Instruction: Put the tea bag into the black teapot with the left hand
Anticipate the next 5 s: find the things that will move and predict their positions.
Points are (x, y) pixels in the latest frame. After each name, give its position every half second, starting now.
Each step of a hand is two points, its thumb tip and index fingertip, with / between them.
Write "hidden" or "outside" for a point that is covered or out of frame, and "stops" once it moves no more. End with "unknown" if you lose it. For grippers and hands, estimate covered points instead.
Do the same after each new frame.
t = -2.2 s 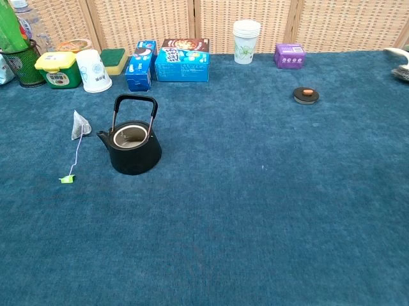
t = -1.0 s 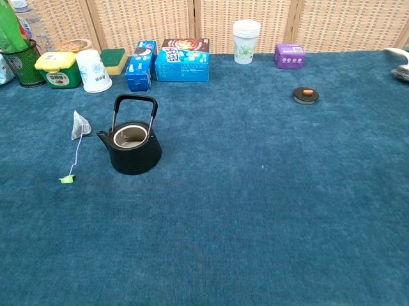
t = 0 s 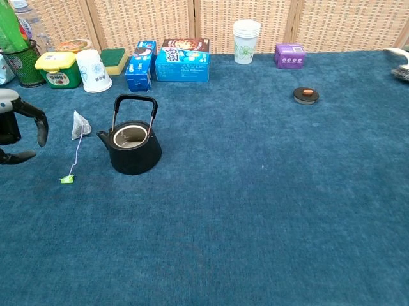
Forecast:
pyramid tea bag with green tag: (81, 128) (81, 128) (81, 128) (81, 128) (81, 128) (81, 128) (81, 128) (81, 128) (81, 127) (83, 131) (99, 148)
left robot hand: (35, 153)/(42, 145) (54, 168)/(56, 162) (60, 175)/(63, 170) (66, 178)/(69, 174) (69, 180)/(71, 176) (70, 180)/(71, 177) (69, 178)/(70, 176) (71, 176)/(70, 174) (71, 166)/(71, 163) (68, 126)/(67, 122) (67, 64)/(66, 61)

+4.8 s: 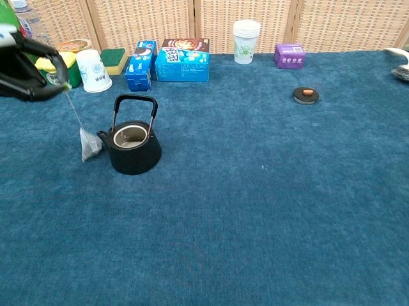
pyramid tea bag with green tag: (89, 144) (109, 150) (112, 140) (114, 140) (114, 139) (128, 130) (128, 130) (128, 130) (127, 137) (129, 142) (130, 143)
left robot hand: (66, 87)/(65, 84) (72, 41)/(70, 37) (86, 41)/(84, 36) (93, 48)/(91, 43) (100, 41)/(98, 37) (104, 38)/(102, 34) (91, 67)/(89, 62) (54, 120)/(53, 116) (40, 166)/(57, 152) (40, 143)/(65, 99) (24, 119)/(45, 61)

